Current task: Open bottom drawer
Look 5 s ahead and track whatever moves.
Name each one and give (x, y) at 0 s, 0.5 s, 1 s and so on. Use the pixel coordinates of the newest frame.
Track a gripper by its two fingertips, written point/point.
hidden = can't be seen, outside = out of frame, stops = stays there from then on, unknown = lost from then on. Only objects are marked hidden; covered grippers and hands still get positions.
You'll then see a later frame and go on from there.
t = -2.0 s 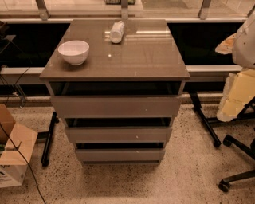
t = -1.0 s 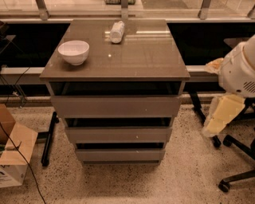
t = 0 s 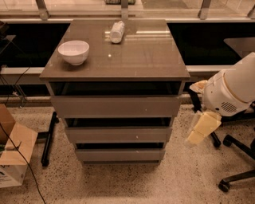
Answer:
robot gripper with yellow fingers: (188, 145)/(190, 87) (174, 156)/(178, 107) (159, 165)/(165, 123) (157, 167)/(163, 125) (155, 168)/(160, 132) (155, 170)/(158, 137) (153, 172)/(158, 140) (150, 175)/(156, 143) (147, 176)/(155, 147) (146, 175)/(154, 149) (145, 173)/(154, 148)

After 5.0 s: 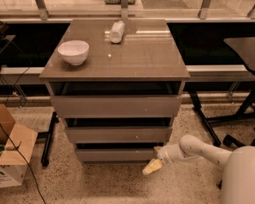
robot gripper with yellow fingers: (145, 173)/(154, 148) (141, 173)/(153, 149) (139, 171)/(152, 149) (137, 167)/(150, 146) (136, 164)/(147, 146) (137, 162)/(145, 150) (138, 162)/(142, 156) (138, 163)/(141, 157) (138, 163)/(141, 157) (137, 169)/(143, 155) (137, 173)/(148, 152)

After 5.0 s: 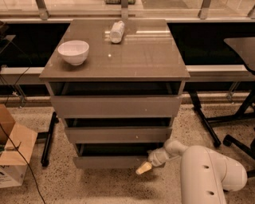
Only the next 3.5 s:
grey drawer: (120, 157) (119, 159) (119, 160) (119, 161) (119, 161) (119, 162) (119, 164) (118, 169)
robot gripper with yellow fingers: (137, 173)/(148, 152) (140, 168)/(145, 157) (141, 169)/(144, 161) (140, 172)/(144, 161) (139, 177)/(147, 158) (140, 182)/(147, 162) (143, 190)/(149, 169) (144, 194)/(147, 179)

